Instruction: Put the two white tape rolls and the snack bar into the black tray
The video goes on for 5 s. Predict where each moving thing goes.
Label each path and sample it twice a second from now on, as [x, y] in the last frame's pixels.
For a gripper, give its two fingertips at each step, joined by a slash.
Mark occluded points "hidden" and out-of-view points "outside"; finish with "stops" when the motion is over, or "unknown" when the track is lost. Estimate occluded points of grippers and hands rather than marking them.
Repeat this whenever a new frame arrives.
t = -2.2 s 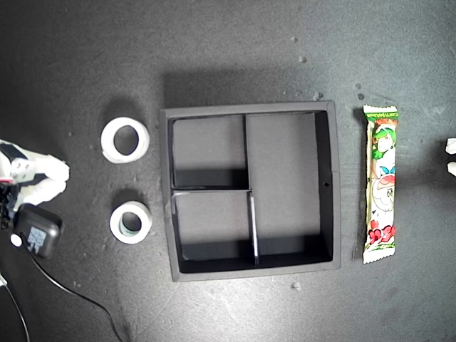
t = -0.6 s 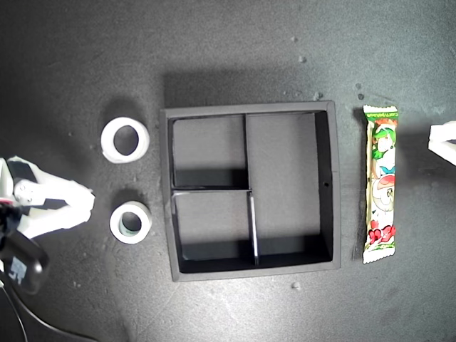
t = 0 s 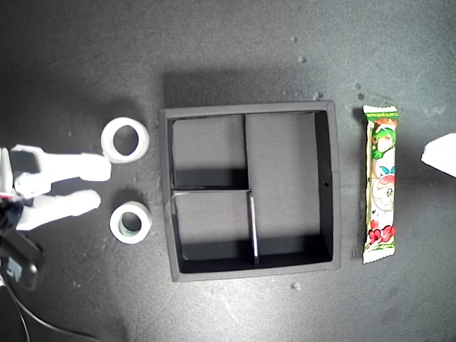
wide white tape roll: [125, 140] [125, 140] [125, 140] [125, 140] [123, 139] [119, 140] [110, 139] [122, 136] [173, 140] [199, 147] [219, 146]
snack bar in green wrapper: [380, 184] [380, 184] [380, 184] [380, 184] [380, 184] [381, 183] [383, 192] [365, 216] [313, 238] [307, 237] [311, 239]
left gripper: [110, 169]/[99, 199] [99, 133]/[83, 167] [108, 134]/[90, 167] [124, 137]/[102, 170] [130, 137]/[107, 168] [127, 139]/[108, 165] [115, 143]/[105, 164] [127, 141]/[116, 163] [178, 143]/[165, 166] [204, 148]/[191, 170] [224, 146]/[212, 168]
right gripper: [425, 150]/[422, 158] [399, 150]/[413, 163] [357, 170]/[394, 179] [363, 177]/[398, 185] [364, 174]/[398, 183] [361, 171]/[395, 183] [357, 182]/[392, 193] [340, 214]/[373, 218] [285, 247]/[320, 245] stops

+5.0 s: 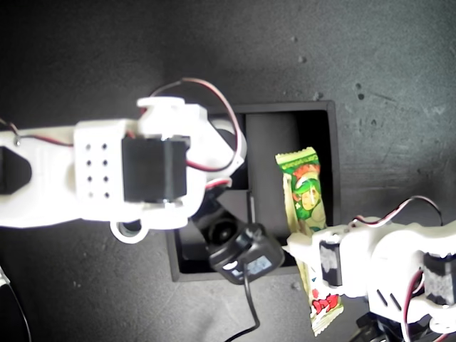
wide white tape roll: [219, 146] [213, 138] [209, 140] stops
snack bar in green wrapper: [311, 239] [291, 239] [286, 211] [286, 204] stops
left gripper: [224, 146]/[212, 168] [228, 134]/[204, 170] [203, 125]/[183, 159] [139, 178]/[114, 210] [119, 223]/[89, 253] [130, 234]/[101, 259] [132, 231]/[104, 256] [136, 225]/[109, 250] [141, 223]/[114, 246] [140, 222]/[117, 243] [131, 223]/[116, 243]
right gripper: [283, 247]/[318, 245] [268, 249]/[316, 245] [295, 246]/[338, 239] outside outside [440, 157]/[440, 168] [438, 157]/[438, 169] [435, 159]/[436, 172] [434, 161]/[435, 173] [432, 162]/[433, 174] [431, 162]/[432, 174]

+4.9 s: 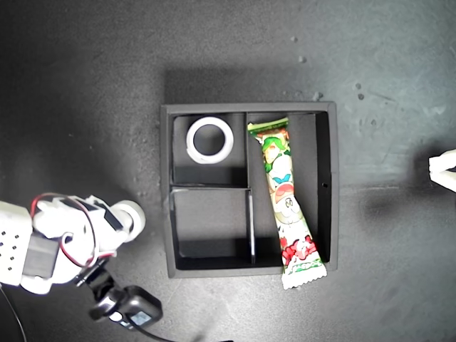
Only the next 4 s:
small white tape roll: [125, 222] [133, 224] [193, 233] [204, 236] [198, 241] stops
left gripper: [131, 223]/[116, 243] [143, 225]/[130, 245] [202, 235]/[188, 257] [218, 234]/[200, 259] [200, 217]/[172, 247] [58, 159]/[52, 177] [62, 170]/[58, 185] [67, 172]/[64, 187] [68, 170]/[65, 185]
right gripper: [429, 164]/[430, 175] [436, 158]/[437, 170] [440, 160]/[442, 172] [440, 160]/[442, 172] [442, 158]/[443, 171] [450, 155]/[450, 169] [449, 150]/[450, 167] stops

